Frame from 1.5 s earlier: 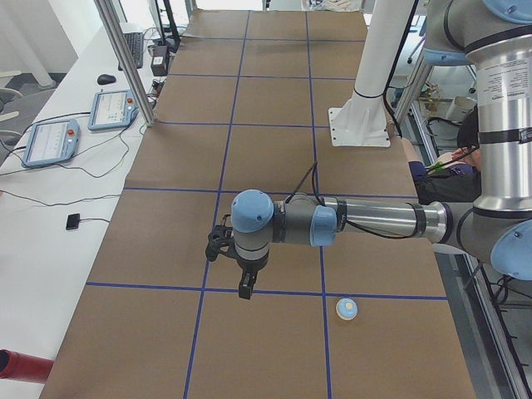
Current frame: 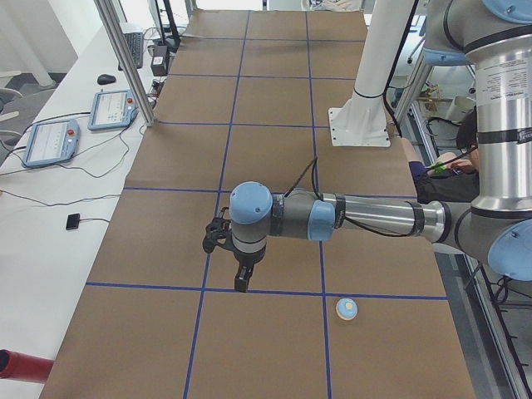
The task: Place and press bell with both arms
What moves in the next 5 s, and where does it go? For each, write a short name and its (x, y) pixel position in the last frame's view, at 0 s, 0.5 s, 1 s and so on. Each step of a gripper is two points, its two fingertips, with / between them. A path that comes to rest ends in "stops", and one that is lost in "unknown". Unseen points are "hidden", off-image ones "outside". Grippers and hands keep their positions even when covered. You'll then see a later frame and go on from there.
robot's left gripper: (244, 287)/(253, 257) (242, 285)/(253, 257) (257, 289)/(268, 263) (293, 306)/(302, 279) (321, 319)/(327, 292) (332, 320)/(337, 292) (338, 322)/(343, 295) (341, 327)/(344, 300) (341, 322)/(344, 296) (346, 323)/(349, 297) (352, 327)/(355, 301)

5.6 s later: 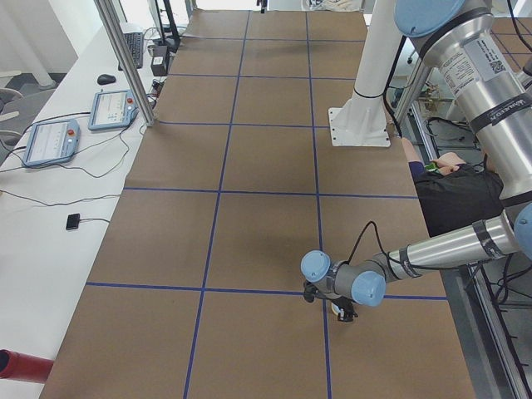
small blue bell: (341, 308) (338, 307) (336, 307) (336, 306) (336, 306) (337, 306) (337, 306) (336, 305) (334, 301) (332, 298) (304, 261)
robot's left gripper: (355, 313)/(356, 302) (343, 276)/(343, 276) (342, 291)/(344, 275) (343, 312)/(346, 286) (339, 317)/(344, 292) (338, 318)/(344, 293) (337, 317)/(343, 295) (337, 319)/(344, 296) (336, 315)/(342, 297) (330, 306)/(336, 288) (313, 279)/(319, 261)

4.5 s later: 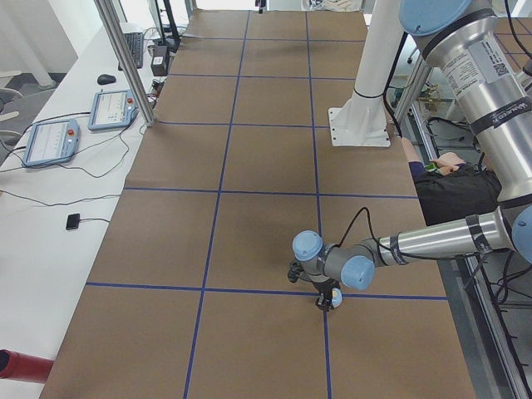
small blue bell: (332, 298) (301, 257) (271, 217) (249, 182) (244, 160) (239, 137) (237, 123) (243, 122) stops
robot's left gripper: (330, 304)/(336, 287) (310, 275)/(315, 258) (270, 228)/(275, 212) (241, 187)/(247, 173) (235, 151)/(238, 140) (234, 132)/(236, 122) (241, 130)/(242, 121) (246, 129)/(247, 120) (242, 124)/(244, 112) (230, 122)/(231, 109) (225, 139)/(229, 124)
robot's right gripper: (257, 14)/(253, 8) (257, 14)/(253, 8) (257, 14)/(253, 8) (256, 14)/(253, 8) (256, 14)/(253, 8) (256, 14)/(253, 8) (256, 14)/(253, 8) (257, 14)/(253, 8) (256, 14)/(252, 8) (250, 13)/(247, 8) (244, 23)/(240, 18)

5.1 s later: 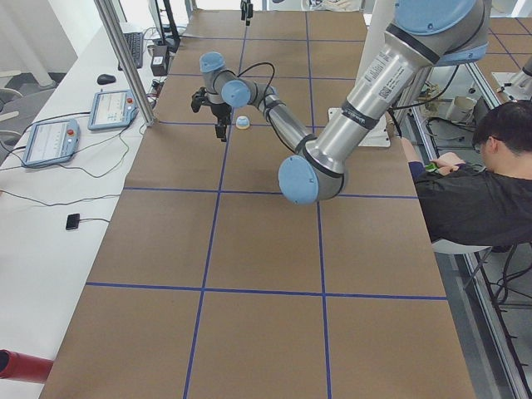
robot's left gripper: (225, 143)/(229, 128) (220, 180)/(230, 162) (219, 220)/(231, 200) (236, 259)/(246, 235) (253, 270)/(260, 242) stops
robot's right gripper: (243, 25)/(239, 20) (236, 45)/(232, 39) (233, 76)/(231, 67) (230, 97)/(229, 87) (229, 110)/(228, 100) (232, 113)/(231, 109) (233, 111)/(233, 111) stops

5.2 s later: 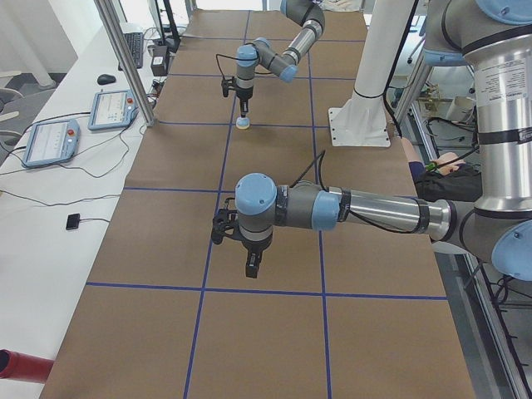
robot's left gripper: (254, 272)/(260, 243) (254, 272)/(260, 243) (254, 272)/(260, 243) (254, 273)/(261, 244) (255, 274)/(261, 245) (257, 278)/(262, 249) (257, 284)/(262, 254) stops
robot's right gripper: (235, 114)/(235, 114) (235, 115)/(235, 115) (234, 114)/(234, 114) (223, 102)/(223, 96) (212, 66)/(211, 57) (215, 26)/(213, 19) (232, 6)/(230, 0) (249, 3)/outside (252, 2)/outside stops

